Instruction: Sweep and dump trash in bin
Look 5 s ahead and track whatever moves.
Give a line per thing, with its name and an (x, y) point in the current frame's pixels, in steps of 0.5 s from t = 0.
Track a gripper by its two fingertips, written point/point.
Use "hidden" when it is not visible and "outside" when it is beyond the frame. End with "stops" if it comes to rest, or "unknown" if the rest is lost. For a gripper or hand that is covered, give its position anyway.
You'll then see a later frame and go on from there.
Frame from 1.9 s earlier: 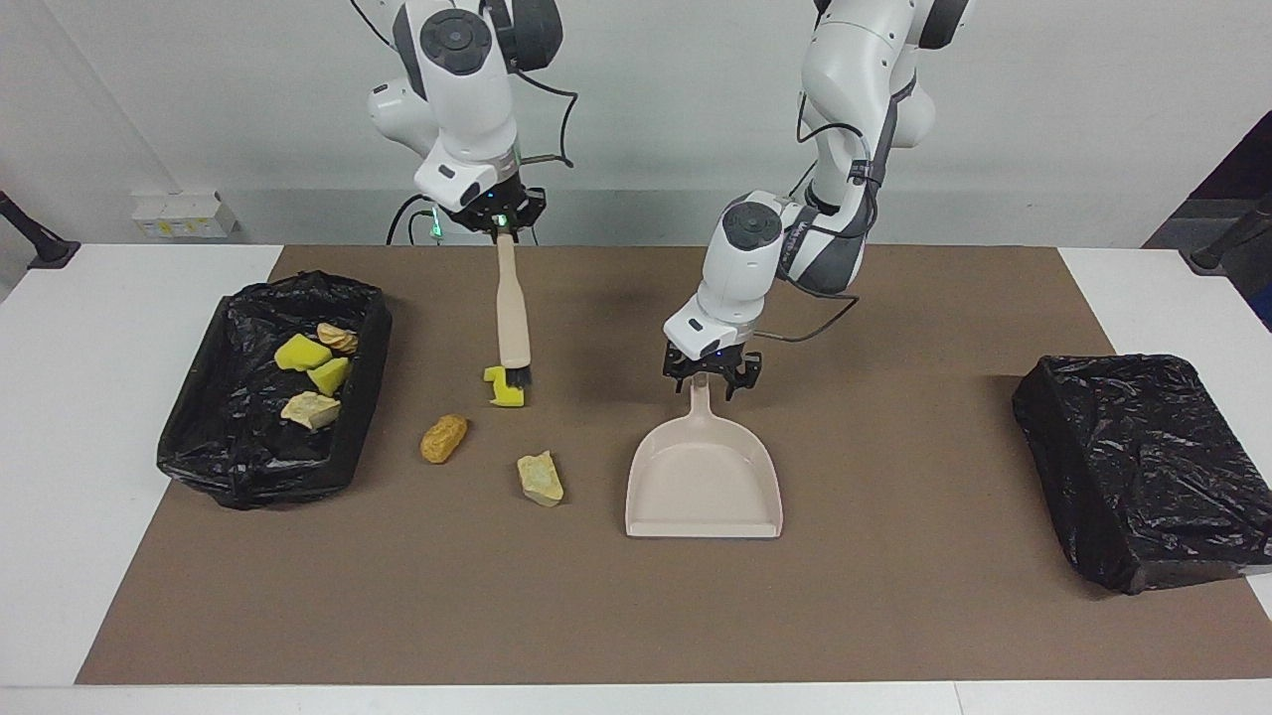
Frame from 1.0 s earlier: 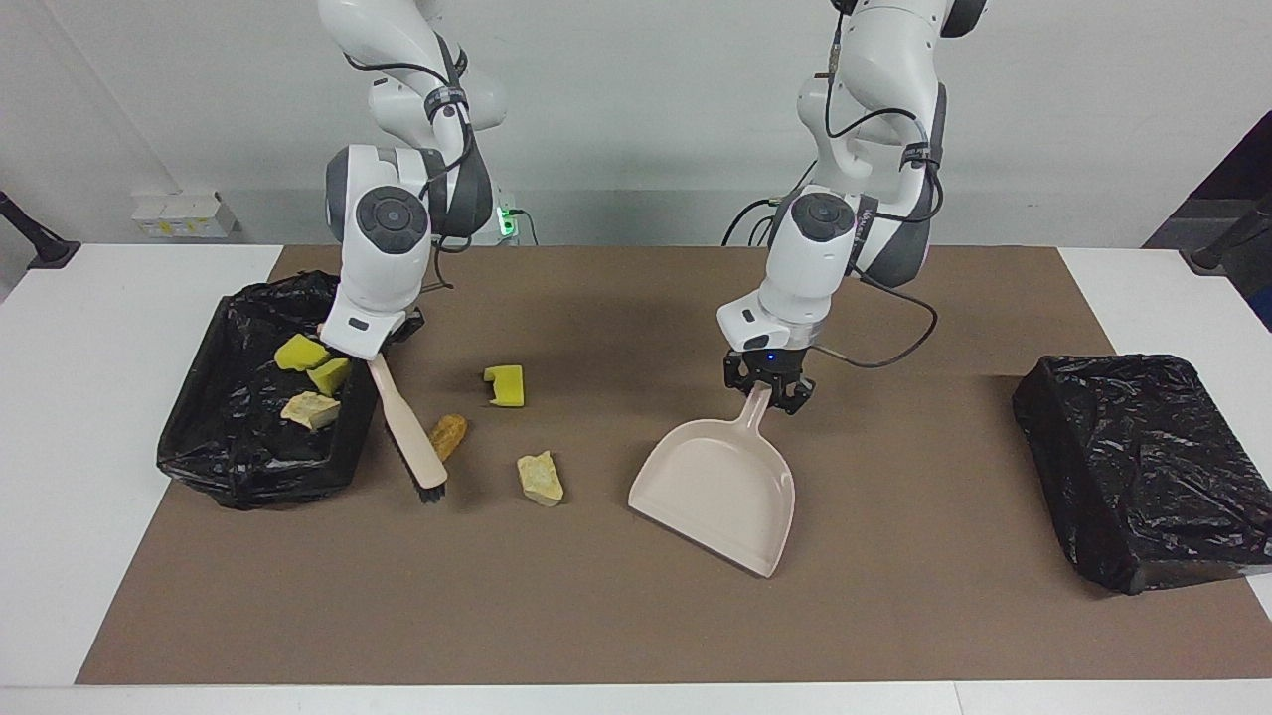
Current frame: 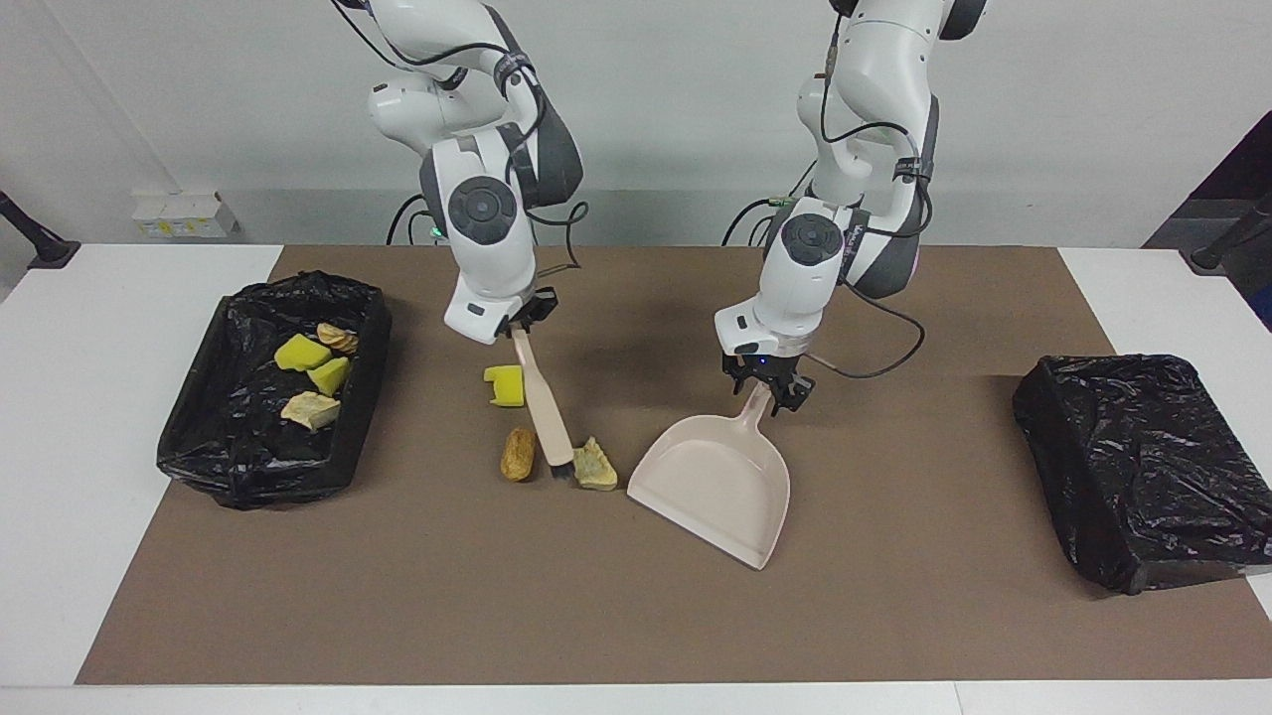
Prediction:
beige hand brush: (545, 405) (443, 423) (519, 421) (510, 397) (478, 355) (498, 377) (574, 395) (614, 388) (594, 389) (563, 429) (595, 433)
beige dustpan: (713, 481) (694, 471) (736, 465) (728, 455) (707, 429) (706, 423) (706, 425) (706, 425) (707, 431) stops
yellow sponge piece: (505, 385) (505, 385) (505, 385) (505, 385) (505, 385) (525, 398) (600, 420) (652, 420) (669, 426) (671, 430) (684, 424)
brown potato-like lump: (517, 453) (511, 453) (553, 430) (575, 422) (576, 421) (576, 421) (634, 430) (709, 444) (736, 452) stops
pale yellow chunk: (594, 467) (592, 473) (596, 473) (596, 473) (596, 473) (596, 473) (607, 476) (616, 480) (618, 476) (617, 473) (649, 459)
robot's left gripper: (739, 394)/(777, 416) (751, 407)/(766, 420) (819, 428)/(828, 444) (815, 426)/(821, 442) (791, 411)/(796, 427) (786, 397)/(792, 413) stops
robot's right gripper: (508, 335)/(523, 330) (408, 350)/(424, 347) (484, 355)/(498, 351) (495, 324)/(510, 322) (473, 286)/(487, 287) (490, 311)/(503, 311) (558, 333)/(572, 331) (604, 323)/(617, 320) (569, 318)/(584, 315) (496, 370)/(510, 364) (547, 381)/(560, 375)

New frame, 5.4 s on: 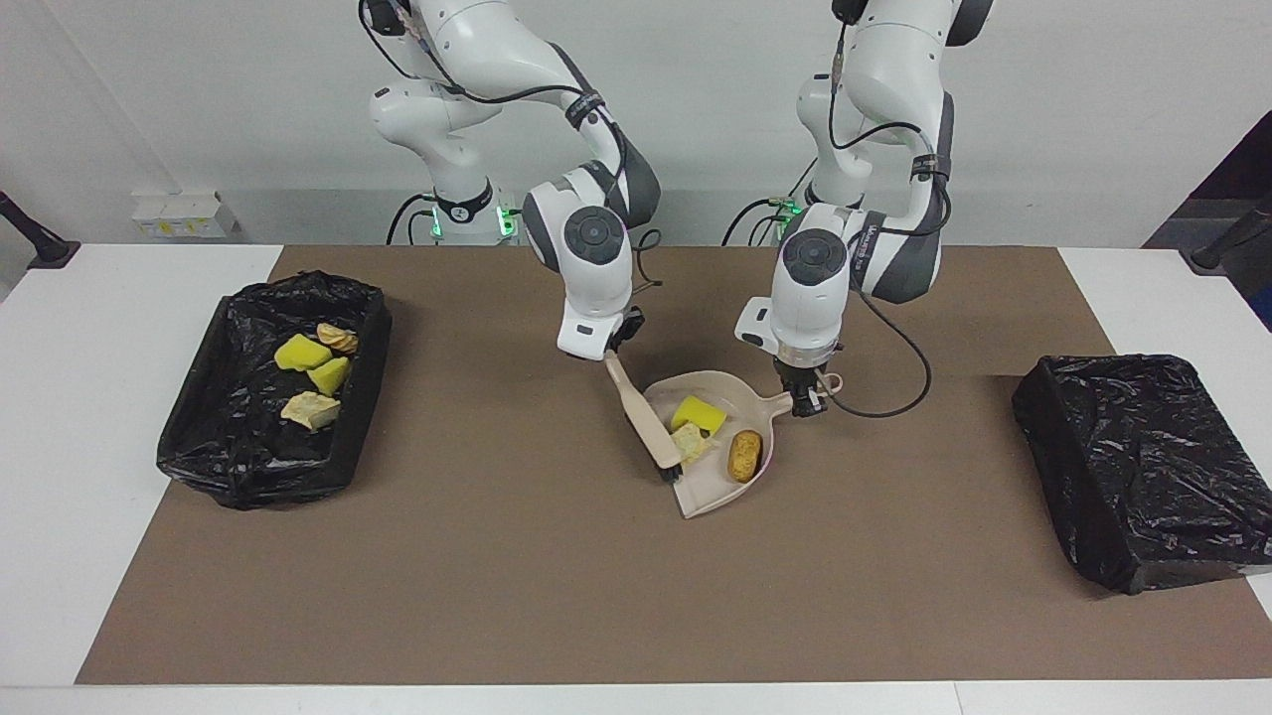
beige hand brush: (644, 417) (656, 390) (563, 370) (523, 368) (555, 350) (641, 318) (667, 321) (660, 332) stops
beige dustpan: (712, 437) (719, 437) (719, 435) (766, 439) (895, 439) (1070, 412) (1167, 412) (1212, 423) (1224, 431) (1255, 418) (1256, 404)
yellow sponge piece: (698, 415) (715, 403) (719, 401) (764, 405) (884, 402) (1043, 373) (1142, 374) (1200, 385) (1171, 395) (1131, 412) (1129, 413)
brown potato-like lump: (745, 455) (749, 457) (747, 459) (796, 465) (933, 465) (1118, 432) (1222, 425) (1270, 431) (1179, 452) (1133, 474) (1131, 475)
pale yellow chunk: (688, 443) (707, 433) (708, 431) (754, 434) (880, 433) (1050, 405) (1152, 405) (1206, 419) (1140, 427) (1112, 431) (1111, 431)
robot's left gripper: (792, 400)/(801, 416) (799, 402)/(808, 418) (804, 410)/(810, 426) (842, 420)/(849, 437) (981, 417)/(994, 434) (1157, 369)/(1177, 385) outside outside outside outside outside
robot's right gripper: (598, 359)/(611, 353) (609, 329)/(623, 323) (532, 302)/(547, 298) (492, 298)/(509, 295) (541, 276)/(556, 275) (628, 250)/(642, 249) (648, 253)/(661, 253) (654, 270)/(667, 271) stops

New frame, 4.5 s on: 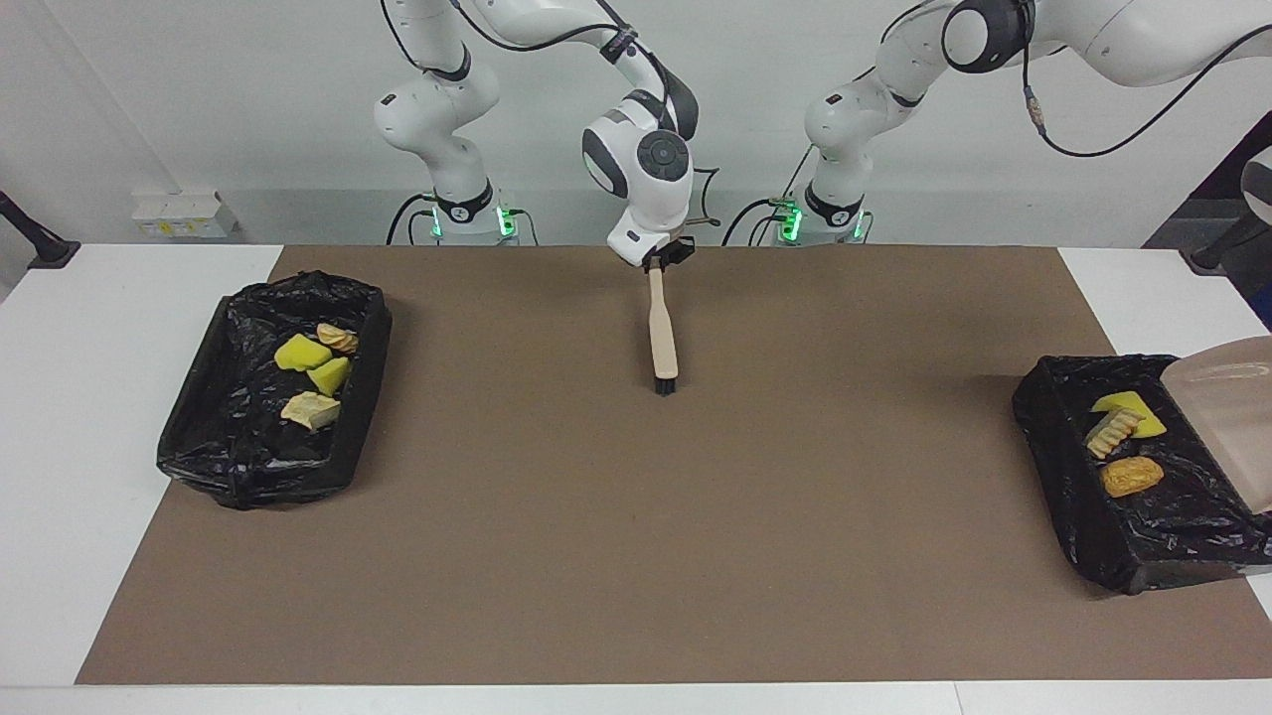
beige dustpan: (1256, 417) (1256, 403) (1075, 443) (903, 477) (779, 488) (694, 490) (645, 496) (650, 506) stops
robot's left gripper: outside outside (1219, 396)/(1234, 416) (1004, 416)/(1021, 434) (831, 405)/(851, 416) (700, 401)/(720, 403) (650, 412)/(669, 415) (649, 419)/(687, 422) (753, 418)/(816, 422) (898, 355)/(969, 364) (977, 281)/(1055, 290)
robot's right gripper: (648, 271)/(661, 270) (647, 272)/(663, 271) (633, 273)/(681, 272) (581, 286)/(635, 287) (471, 324)/(532, 325) (347, 304)/(415, 306) (301, 246)/(376, 250) (300, 238)/(372, 238) (288, 229)/(362, 229) stops

